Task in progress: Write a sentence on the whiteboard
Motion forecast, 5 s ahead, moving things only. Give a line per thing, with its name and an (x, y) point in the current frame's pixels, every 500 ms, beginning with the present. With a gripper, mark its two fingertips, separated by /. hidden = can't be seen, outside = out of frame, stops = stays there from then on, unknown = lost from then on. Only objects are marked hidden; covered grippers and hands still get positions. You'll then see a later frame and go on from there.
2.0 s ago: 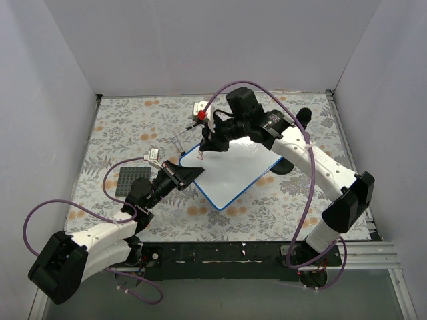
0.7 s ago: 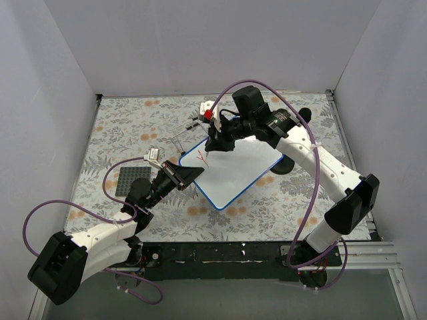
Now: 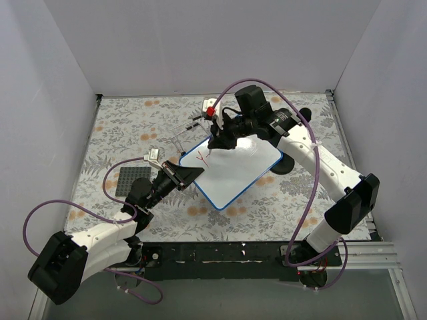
red marker: (213, 140) (213, 145) (211, 141) (214, 140) (217, 139) (218, 134) (223, 140) (228, 131) (232, 129) (232, 129) (227, 128)
robot's right gripper: (207, 146)/(208, 144) (207, 153)/(207, 151) (206, 148)/(206, 146) (208, 144)/(209, 142) (213, 152)/(213, 150) (214, 139)/(214, 138) (218, 149)/(218, 147) (221, 130)/(221, 128) (224, 134)/(224, 132) (224, 134)/(224, 132) (219, 133)/(220, 131)

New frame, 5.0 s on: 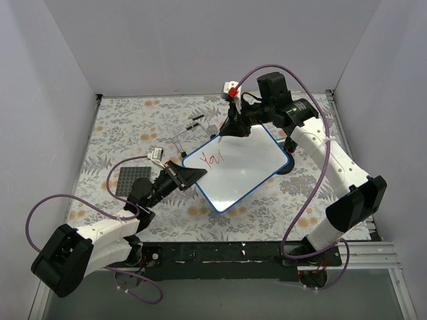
red marker: (226, 128) (226, 130) (227, 132) (228, 133) (229, 137) (232, 139) (231, 137) (231, 135) (233, 134) stops
robot's right gripper: (219, 133)/(219, 131) (217, 133)/(218, 131) (219, 136)/(219, 134) (222, 138)/(222, 136) (223, 142)/(223, 140) (225, 145)/(226, 143) (223, 141)/(223, 139) (224, 140)/(224, 138) (226, 140)/(227, 138) (229, 137)/(229, 136) (227, 135)/(227, 134)

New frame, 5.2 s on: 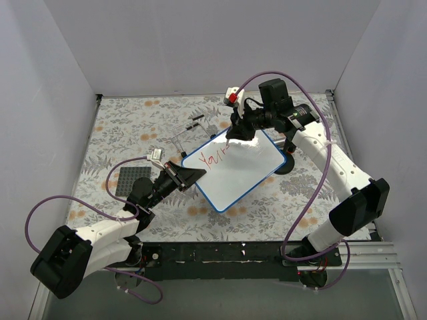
red marker: (232, 131) (232, 134) (237, 133) (244, 125) (254, 125) (255, 127) (255, 127) (254, 127) (252, 127) stops
robot's right gripper: (226, 136)/(226, 134) (225, 140)/(226, 138) (231, 143)/(231, 141) (231, 131)/(232, 129) (245, 129)/(246, 127) (246, 131)/(246, 130) (246, 131)/(246, 129) (247, 130)/(247, 128) (244, 131)/(244, 129) stops

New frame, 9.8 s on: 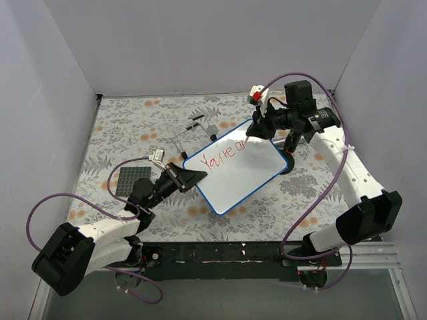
red marker: (254, 127) (253, 125) (254, 122) (257, 126) (258, 121) (264, 120) (266, 120) (265, 120) (263, 119) (261, 120) (260, 124)
robot's right gripper: (246, 133)/(247, 131) (246, 132)/(247, 131) (245, 127)/(246, 125) (249, 130)/(250, 128) (251, 130)/(251, 128) (255, 125)/(256, 123) (257, 124)/(258, 123) (257, 123)/(258, 121) (254, 123)/(255, 122) (253, 124)/(254, 123) (251, 129)/(252, 127)

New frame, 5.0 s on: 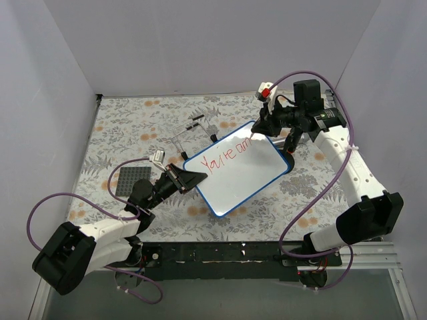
red marker: (260, 124) (261, 129) (259, 119) (262, 122) (264, 119) (263, 118) (263, 118) (262, 118) (267, 116) stops
robot's right gripper: (251, 129)/(252, 127) (254, 134)/(254, 132) (252, 124)/(253, 123) (256, 133)/(256, 131) (256, 121)/(257, 120) (256, 122)/(257, 120) (254, 123)/(255, 121) (253, 124)/(254, 122) (258, 121)/(259, 120) stops

